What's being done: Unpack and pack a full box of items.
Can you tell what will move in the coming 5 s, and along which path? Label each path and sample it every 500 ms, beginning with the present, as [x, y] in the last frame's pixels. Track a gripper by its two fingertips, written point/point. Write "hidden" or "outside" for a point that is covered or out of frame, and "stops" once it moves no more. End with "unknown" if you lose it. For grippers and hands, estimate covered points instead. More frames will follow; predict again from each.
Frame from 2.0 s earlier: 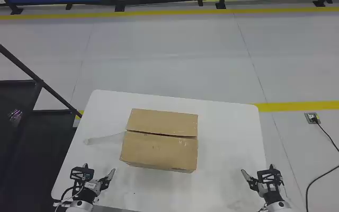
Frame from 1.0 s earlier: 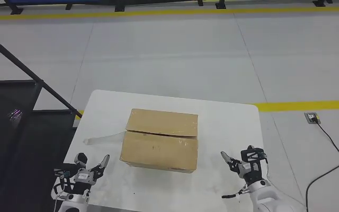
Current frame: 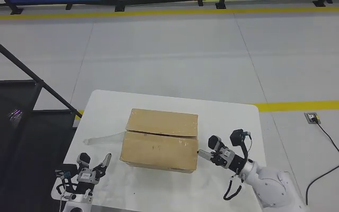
robot's left gripper: [82, 154]/[112, 154] [84, 153]/[114, 154] [80, 150]/[111, 150] [91, 149]/[119, 163] [103, 159]/[128, 181] [103, 159]/[128, 180] [104, 159]/[130, 180] [104, 160]/[130, 180] [105, 162]/[130, 182] [105, 164]/[130, 184] [82, 157]/[112, 172]
robot's right gripper: [198, 153]/[210, 138] [193, 152]/[199, 138] [198, 180]/[192, 150] outside/[190, 175] [193, 198]/[191, 164] [191, 171]/[193, 152] [188, 150]/[189, 147] [188, 127]/[189, 132] [185, 100]/[195, 106] [179, 96]/[193, 102] [160, 112]/[169, 111]

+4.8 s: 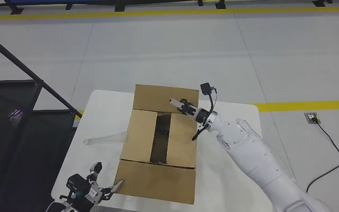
robot's left gripper: [97, 161]/[125, 181] [77, 155]/[110, 164] [89, 146]/[121, 154] [93, 147]/[124, 157] [84, 156]/[118, 171] [94, 143]/[129, 158] [73, 144]/[111, 152] [73, 147]/[109, 153] [80, 146]/[114, 154] [67, 145]/[105, 151] [84, 141]/[121, 158]
robot's right gripper: [171, 100]/[180, 102] [161, 112]/[170, 112] [149, 121]/[161, 127] [144, 119]/[152, 128] [134, 113]/[141, 121] [121, 114]/[130, 121] [122, 118]/[128, 120] [136, 132]/[139, 123] [151, 145]/[149, 134] [152, 145]/[151, 134] [165, 159]/[161, 136]

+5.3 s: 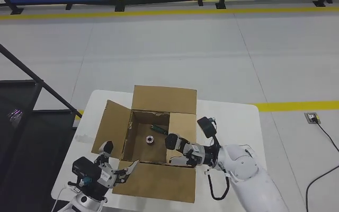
robot's left gripper: [106, 140]/[140, 161] [109, 141]/[142, 161] [141, 136]/[167, 150] [145, 140]/[168, 151] [159, 145]/[173, 143] [170, 146]/[185, 143] [177, 138]/[191, 139] [199, 136]/[216, 138] [206, 139]/[225, 140] [207, 138]/[226, 139] [178, 122]/[191, 125]
robot's right gripper: [172, 163]/[166, 137] [172, 163]/[167, 138] [172, 176]/[170, 143] [171, 176]/[169, 143] [189, 174]/[185, 142] [196, 176]/[191, 144] [206, 170]/[202, 137] [224, 168]/[226, 140] [234, 166]/[238, 139] [236, 166]/[242, 140] [203, 154]/[221, 128]

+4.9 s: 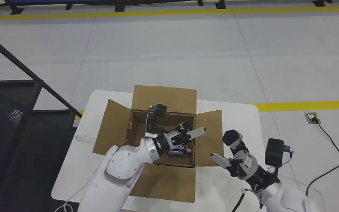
robot's left gripper: [191, 126]/[205, 129] [119, 119]/[123, 121] [83, 133]/[77, 134] [83, 133]/[77, 133] [84, 134]/[77, 128] [97, 137]/[93, 130] [92, 137]/[88, 129] [90, 138]/[86, 130] [90, 137]/[85, 129] [90, 134]/[84, 125] [90, 133]/[84, 125]
robot's right gripper: [212, 157]/[228, 131] [163, 144]/[185, 122] [137, 145]/[159, 127] [135, 145]/[158, 127] [140, 151]/[161, 130] [140, 149]/[157, 134] [141, 146]/[157, 135] [146, 144]/[153, 139] [142, 136]/[148, 131] [139, 132]/[145, 127] [135, 130]/[142, 124]

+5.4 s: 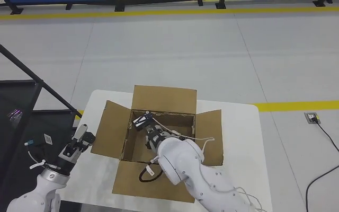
silver metal cylinder: [153, 131] [158, 129] [188, 130] [243, 140] [240, 144] [239, 148] [239, 149] hidden hidden [239, 149] [239, 149]
robot's right gripper: [147, 136]/[156, 130] [151, 138]/[158, 133] [175, 126]/[185, 123] [234, 138]/[244, 140] [236, 142]/[245, 144] [235, 146]/[243, 148] [233, 147]/[244, 151] [236, 129]/[269, 141] [173, 134]/[206, 117] [161, 154]/[181, 131] [165, 162]/[181, 139]

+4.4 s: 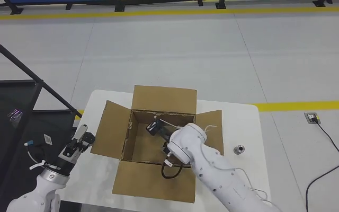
blue spray can: hidden [179, 150] [172, 144] [165, 138] [190, 140] [231, 146] [255, 153] [253, 156] [250, 156] [248, 155] [247, 156]
robot's right gripper: [160, 152]/[182, 129] [165, 161]/[182, 138] [169, 156]/[176, 146] [159, 140]/[163, 136] [190, 125]/[197, 122] [246, 136]/[254, 137] [251, 151]/[258, 153] [249, 154]/[256, 156] [245, 152]/[256, 155] [243, 153]/[255, 155] [240, 153]/[257, 158]

